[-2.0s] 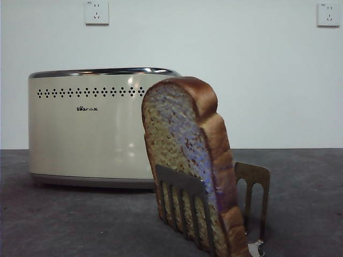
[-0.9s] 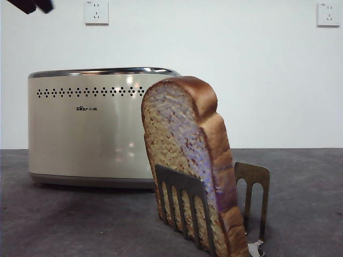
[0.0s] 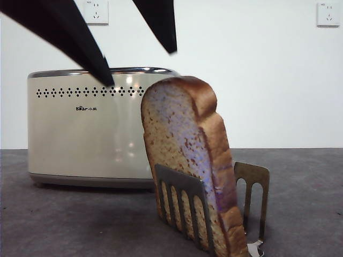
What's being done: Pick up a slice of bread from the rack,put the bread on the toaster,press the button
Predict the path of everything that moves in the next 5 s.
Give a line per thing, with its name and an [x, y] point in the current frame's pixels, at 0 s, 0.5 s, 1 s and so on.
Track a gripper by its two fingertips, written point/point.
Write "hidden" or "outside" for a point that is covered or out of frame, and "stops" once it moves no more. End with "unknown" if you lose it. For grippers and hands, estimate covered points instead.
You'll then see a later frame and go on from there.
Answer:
slice of bread: [192, 162] [192, 162] [192, 162] [192, 162] [193, 161] [219, 92] [177, 27] [125, 2] [104, 3] [107, 19] [104, 34]
left gripper: [110, 85]/[173, 51] [141, 110]/[196, 73] [144, 130]/[183, 100] [160, 121]/[172, 111] [162, 118]/[172, 111] [184, 57]/[192, 51] [166, 5]/[174, 1] outside outside outside [86, 3]/[91, 1]

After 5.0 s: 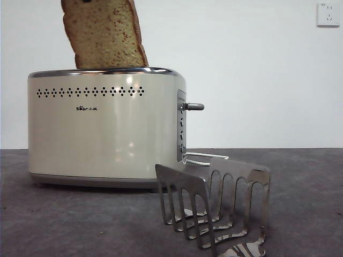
slice of bread: [104, 33] [98, 44] [99, 64] [104, 73] [94, 74] [94, 74] [94, 74] [94, 74] [94, 78] [95, 95] [95, 103]
grey toaster lever: [194, 107] [194, 107] [194, 107] [194, 107] [194, 107] [194, 107] [194, 107] [194, 107] [194, 112] [195, 127] [195, 139]
left gripper: [86, 2]/[91, 0] [84, 25]/[89, 24] [89, 49]/[93, 48] [96, 60]/[99, 59] [91, 16]/[99, 10] outside outside outside outside outside outside
right gripper: outside outside outside outside outside outside [238, 38]/[240, 41] [209, 73]/[210, 76] [196, 101]/[197, 103] [195, 121]/[197, 124] [195, 133]/[197, 135]

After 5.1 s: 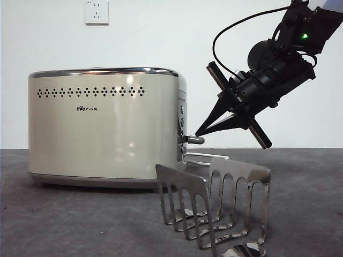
slice of bread: [95, 104] [95, 104] [95, 104] [94, 85] [94, 81] stops
grey toaster lever: [195, 140] [195, 140] [195, 140] [195, 119] [195, 114] stops
right gripper: [195, 134]/[197, 136] [196, 134]/[197, 137] [195, 134]/[196, 136] [197, 108]/[199, 110] outside outside outside outside outside outside outside

